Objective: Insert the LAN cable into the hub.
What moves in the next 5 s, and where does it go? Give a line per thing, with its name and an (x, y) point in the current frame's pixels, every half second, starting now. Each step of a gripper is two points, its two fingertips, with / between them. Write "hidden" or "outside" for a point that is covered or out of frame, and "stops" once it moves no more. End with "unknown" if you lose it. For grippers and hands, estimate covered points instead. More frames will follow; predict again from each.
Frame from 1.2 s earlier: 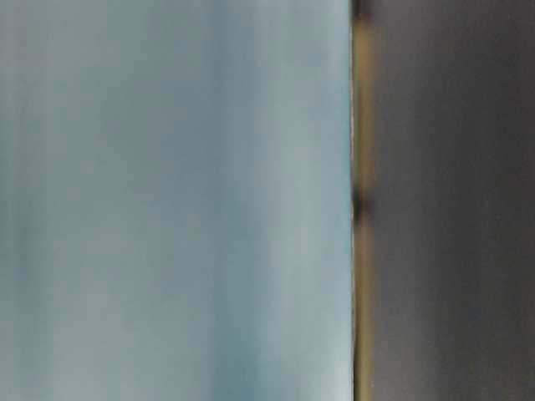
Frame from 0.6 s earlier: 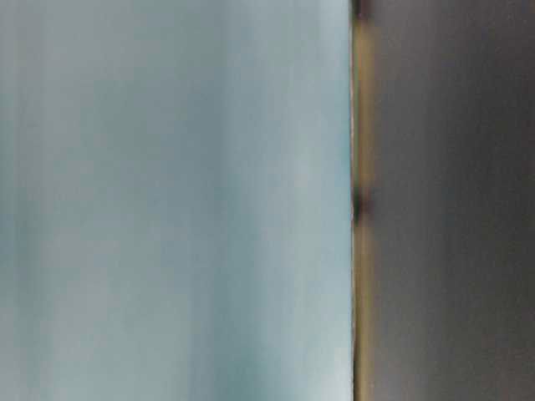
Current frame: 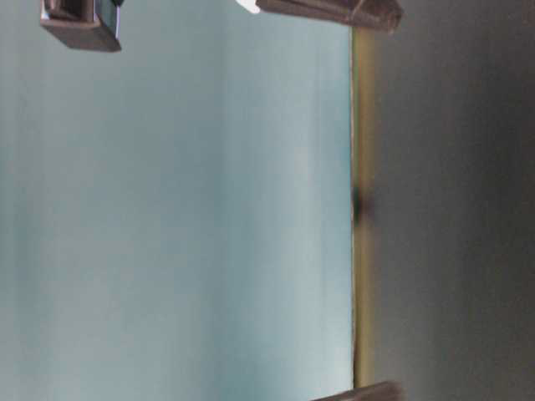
left gripper: (396, 387)/(403, 397) (508, 369)/(516, 378) (533, 351)/(533, 361) (533, 323)/(533, 352) (530, 319)/(533, 344) (530, 320)/(533, 343) (531, 320)/(533, 343) (528, 319)/(533, 340) (523, 318)/(533, 337) (523, 319)/(533, 338) (526, 322)/(533, 341)
right gripper: (395, 28)/(401, 13) (399, 40)/(407, 28) (399, 43)/(408, 30) (438, 51)/(474, 21) (516, 98)/(525, 57) (533, 122)/(533, 88) (533, 137)/(533, 115) (533, 145)/(533, 126) (533, 150)/(533, 131) (533, 159)/(533, 137) (533, 171)/(533, 144)

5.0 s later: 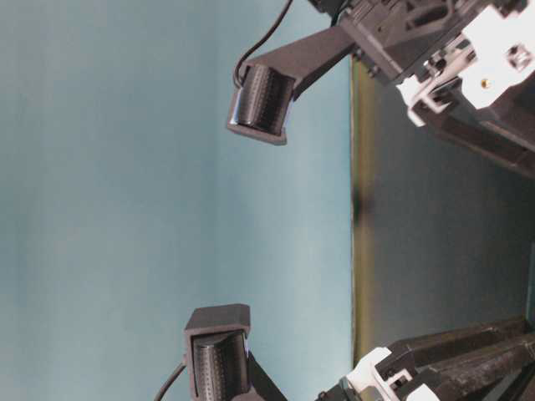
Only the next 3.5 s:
grey network hub: (532, 322) (532, 322) (527, 316) (521, 311) (523, 309) (530, 309) (532, 309) (533, 305)
blue LAN cable: hidden hidden hidden (533, 174) (530, 181) (530, 188) (533, 189) hidden
left gripper: (526, 322)/(533, 341) (526, 322)/(533, 341) (514, 310)/(533, 323) (502, 298)/(532, 304) (507, 295)/(533, 304) (519, 297)/(533, 311) (524, 295)/(533, 311) (528, 289)/(533, 308)
right gripper: (533, 171)/(533, 144) (533, 150)/(533, 117) (533, 155)/(533, 131) (533, 159)/(533, 145) (533, 167)/(533, 155) (533, 175)/(533, 160) (533, 179)/(533, 163) (533, 182)/(533, 167)

